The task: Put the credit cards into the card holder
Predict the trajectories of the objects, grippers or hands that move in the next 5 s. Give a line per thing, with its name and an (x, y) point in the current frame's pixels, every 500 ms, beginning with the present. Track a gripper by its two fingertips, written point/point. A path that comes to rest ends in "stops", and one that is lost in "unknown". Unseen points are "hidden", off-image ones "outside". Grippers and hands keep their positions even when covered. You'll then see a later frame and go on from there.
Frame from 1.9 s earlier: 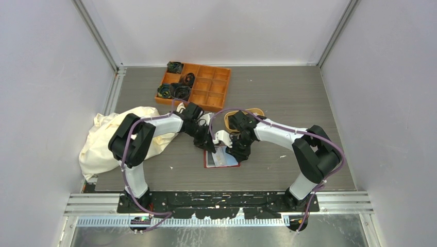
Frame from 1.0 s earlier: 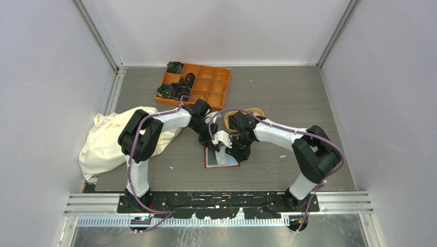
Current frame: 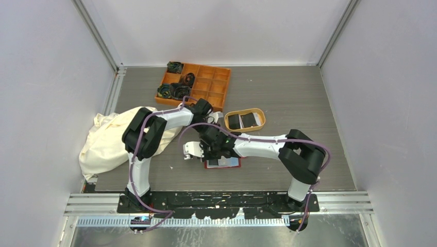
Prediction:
robot's left gripper: (220, 151)/(222, 151) (221, 150)/(222, 150) (220, 150)/(223, 150) (212, 147)/(215, 147) (197, 148)/(205, 150) (199, 154)/(204, 154) (202, 157)/(207, 156) (207, 158)/(211, 157) (212, 157)/(215, 157) (210, 157)/(213, 156) (215, 150)/(216, 150)
robot's right gripper: (209, 153)/(209, 152) (216, 152)/(216, 151) (228, 153)/(228, 152) (234, 151)/(234, 143) (234, 149)/(237, 146) (234, 150)/(238, 150) (235, 152)/(238, 153) (233, 151)/(238, 152) (230, 151)/(235, 152) (228, 148)/(232, 150) (228, 147)/(232, 149)

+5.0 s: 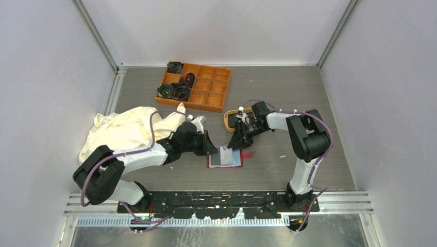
silver card with stripe: (227, 156) (226, 156) (226, 156) (226, 156) (220, 156) stops
robot's left gripper: (216, 150)/(217, 150) (224, 153)/(224, 153) (224, 154)/(225, 154) (208, 154)/(210, 154) (190, 146)/(200, 150) (198, 142)/(205, 146) (195, 135)/(199, 139) (191, 138)/(197, 143) stops
robot's right gripper: (228, 147)/(232, 149) (228, 147)/(232, 149) (228, 147)/(232, 149) (224, 150)/(227, 152) (211, 157)/(214, 156) (222, 154)/(222, 154) (219, 155)/(220, 153) (232, 101)/(243, 96) (233, 117)/(240, 118) (232, 118)/(237, 120) (228, 115)/(232, 117)

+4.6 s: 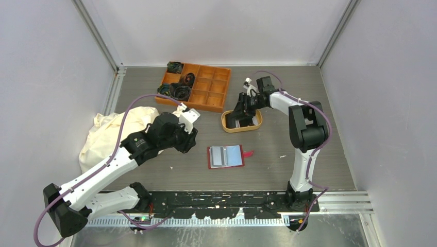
white printed credit card: (238, 121) (238, 121) (238, 121) (237, 121) (237, 121) (239, 120) (240, 119) (242, 118) (246, 115) (243, 114) (227, 124)
robot's left gripper: (190, 137)/(196, 143) (189, 137)/(195, 142) (189, 137)/(195, 142) (189, 137)/(195, 142) (189, 137)/(195, 142) (189, 137)/(195, 142) (189, 137)/(195, 142) (189, 137)/(195, 142) (188, 137)/(195, 142) (203, 140)/(211, 146) (219, 132)/(222, 134)
robot's right gripper: (230, 117)/(235, 119) (228, 116)/(232, 118) (226, 121)/(230, 123) (227, 121)/(231, 123) (230, 119)/(233, 121) (234, 118)/(237, 120) (238, 118)/(240, 119) (242, 117)/(243, 118) (253, 111)/(253, 111) (251, 112)/(251, 112) (231, 121)/(231, 121)

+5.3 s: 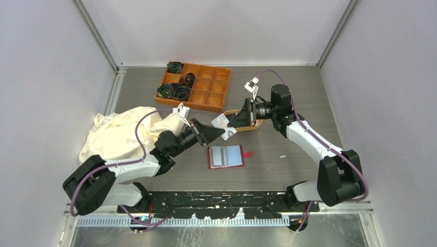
white printed credit card: (223, 127) (228, 139) (229, 151) (230, 151) (231, 149) (231, 150) (230, 152) (230, 153) (231, 154) (232, 152) (233, 151)
robot's left gripper: (224, 129)/(224, 129) (227, 141)/(227, 142) (228, 152)/(228, 152) (216, 147)/(220, 151) (200, 152)/(208, 153) (206, 154)/(213, 154) (205, 158)/(211, 158) (204, 157)/(211, 157) (206, 158)/(212, 158) stops
robot's right gripper: (228, 124)/(228, 124) (228, 132)/(229, 131) (230, 146)/(230, 145) (231, 145)/(231, 145) (232, 143)/(232, 143) (232, 145)/(232, 145) (231, 147)/(231, 147) (232, 149)/(232, 149) (232, 149)/(233, 149) (234, 147)/(234, 147) (235, 145)/(235, 145)

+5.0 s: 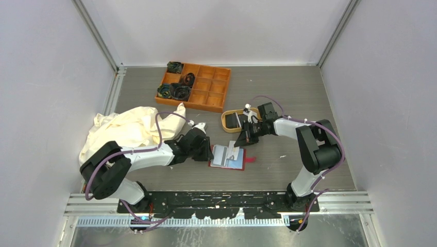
white printed credit card: (233, 151) (232, 153) (229, 155) (227, 156) stops
robot's right gripper: (235, 146)/(235, 146) (235, 149)/(235, 149) (234, 149)/(234, 149) (232, 151)/(232, 151) (231, 153)/(231, 153) (228, 151)/(229, 151) (229, 152)/(231, 153) (230, 153)/(230, 153) (232, 154)/(232, 154) (229, 153)/(230, 153) (228, 153)/(230, 154)

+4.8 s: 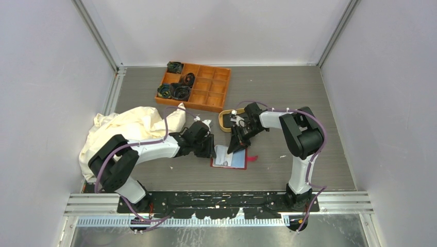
robot's left gripper: (211, 156)/(216, 156) (210, 150)/(216, 151) (236, 160)/(240, 162) (233, 159)/(240, 163) (231, 157)/(239, 161) (226, 155)/(231, 157) (205, 156)/(208, 156) (211, 156)/(214, 157) (214, 156)/(216, 156) (209, 155)/(213, 156) (205, 157)/(215, 156)
robot's right gripper: (228, 153)/(230, 154) (227, 153)/(231, 154) (228, 153)/(231, 154) (228, 153)/(231, 154) (227, 151)/(232, 153) (234, 146)/(238, 145) (237, 160)/(237, 160) (231, 155)/(231, 155) (229, 151)/(229, 151) (234, 148)/(234, 144) (227, 153)/(229, 151)

